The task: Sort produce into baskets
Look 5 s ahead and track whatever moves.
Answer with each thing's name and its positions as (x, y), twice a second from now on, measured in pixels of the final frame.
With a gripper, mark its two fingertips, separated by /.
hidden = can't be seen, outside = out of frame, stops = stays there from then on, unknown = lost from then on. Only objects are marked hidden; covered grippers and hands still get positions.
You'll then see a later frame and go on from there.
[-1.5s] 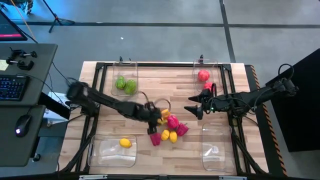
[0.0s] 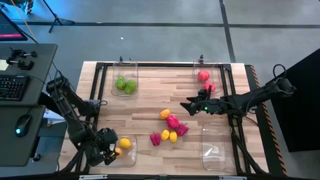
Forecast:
orange mango: (118, 152) (114, 151) (111, 150) (108, 148) (108, 148) (108, 148) (108, 148) (108, 148) stops
orange mango: (165, 114) (165, 115) (164, 115) (164, 116) (156, 121) (127, 138) (123, 147) (127, 156) stops
yellow lemon: (126, 143) (126, 143) (126, 143) (126, 143) (126, 143) (126, 143) (125, 142) (120, 144) stops
robot's left gripper: (115, 143)/(119, 154) (123, 129)/(128, 139) (129, 117)/(135, 128) (136, 114)/(141, 125) (130, 97)/(136, 108) (123, 84)/(130, 93) stops
robot's right gripper: (180, 103)/(186, 99) (165, 109)/(170, 103) (164, 118)/(166, 107) (163, 121)/(164, 110) (151, 123)/(153, 116) (127, 143)/(127, 135) (122, 153)/(122, 142) (129, 148)/(127, 134) (161, 140)/(156, 127) (166, 139)/(165, 126) (166, 142)/(163, 129)

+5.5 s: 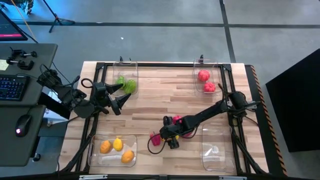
yellow lemon: (165, 136) (151, 138) (137, 140) (127, 142) (129, 145) stops
yellow lemon: (175, 136) (175, 135) (175, 135) (175, 134) (175, 134) (175, 134) hidden hidden hidden hidden (135, 125)
robot's right gripper: (165, 141)/(163, 130) (165, 119)/(165, 112) (139, 131)/(140, 123) (123, 149)/(124, 139) (122, 147)/(123, 136) (130, 141)/(129, 128) (167, 136)/(166, 123) (175, 145)/(177, 132) (173, 142)/(176, 131) (172, 134)/(173, 129) (137, 125)/(138, 118)

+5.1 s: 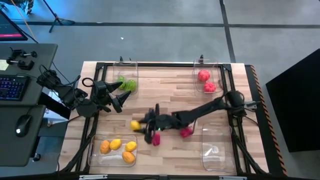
yellow lemon: (135, 125) (128, 134) (122, 142) stops
red bell pepper: (155, 138) (155, 138) (155, 138) (155, 138) (155, 138) hidden hidden hidden hidden hidden (214, 120)
robot's left gripper: (123, 83)/(131, 91) (123, 83)/(131, 91) (123, 83)/(131, 91) (125, 86)/(132, 94) (125, 86)/(132, 94) (127, 89)/(133, 98) (129, 91)/(134, 102) (129, 91)/(134, 102) (128, 91)/(134, 103) (127, 89)/(133, 100) (126, 87)/(133, 97)
robot's right gripper: (134, 130)/(135, 124) (121, 142)/(123, 136) (122, 147)/(122, 134) (153, 139)/(150, 125) (155, 144)/(158, 133) (154, 139)/(162, 130) (150, 142)/(160, 134) (151, 141)/(161, 134) (160, 129)/(162, 122) (197, 122)/(204, 114) (212, 124)/(222, 119)

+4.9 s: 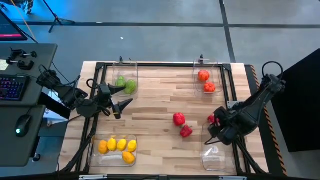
red bell pepper: (214, 120) (214, 119) (213, 118) (206, 116) (193, 112) stops
robot's left gripper: (127, 88)/(133, 99) (126, 84)/(133, 93) (127, 83)/(135, 94) (127, 83)/(135, 94) (127, 83)/(134, 94) (127, 84)/(135, 94) (127, 84)/(134, 94) (127, 84)/(134, 93) (127, 84)/(134, 93) (130, 87)/(137, 96) (133, 90)/(140, 100)
robot's right gripper: (210, 127)/(219, 121) (212, 117)/(223, 115) (209, 119)/(218, 119) (202, 117)/(204, 117) (188, 108)/(190, 108) (182, 96)/(183, 94) (188, 94)/(189, 92) (189, 101)/(192, 94) (197, 104)/(201, 92) (196, 113)/(195, 101) (193, 117)/(190, 105)

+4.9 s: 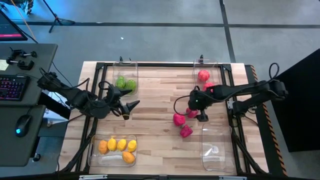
red bell pepper: (192, 111) (192, 112) (192, 112) (193, 113) (193, 109) (196, 111) (204, 123) (211, 136) (213, 143) (216, 138) (217, 136)
robot's left gripper: (133, 90)/(140, 100) (133, 90)/(140, 100) (133, 90)/(140, 100) (132, 90)/(139, 99) (132, 89)/(139, 99) (132, 90)/(140, 100) (133, 90)/(140, 100) (133, 91)/(140, 100) (133, 92)/(140, 100) (134, 89)/(141, 98) (138, 86)/(144, 95)
robot's right gripper: (194, 118)/(191, 105) (193, 118)/(192, 107) (191, 119)/(191, 107) (191, 118)/(190, 106) (190, 116)/(190, 108) (194, 115)/(195, 108) (212, 138)/(213, 130) (213, 144)/(215, 137) (212, 145)/(215, 136) (192, 138)/(192, 129) (172, 130)/(171, 118)

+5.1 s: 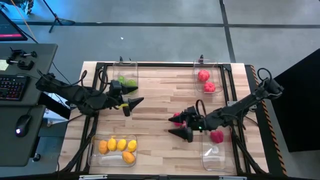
red bell pepper: (179, 119) (179, 119) (179, 120) hidden (206, 127) (219, 137) (211, 135) (201, 132) hidden hidden (210, 152)
robot's left gripper: (138, 87)/(144, 97) (139, 89)/(144, 99) (139, 89)/(144, 99) (138, 89)/(143, 100) (138, 89)/(143, 100) (138, 88)/(143, 98) (140, 93)/(143, 104) (132, 94)/(134, 106) (133, 96)/(136, 108) (133, 96)/(136, 108) (133, 98)/(136, 111)
robot's right gripper: (169, 130)/(169, 119) (173, 114)/(183, 110) (173, 120)/(184, 116) (175, 118)/(184, 114) (207, 137)/(213, 128) (217, 147)/(225, 137) (214, 148)/(223, 138) (207, 148)/(215, 140) (212, 141)/(224, 135) (216, 150)/(228, 141) (211, 155)/(224, 147)

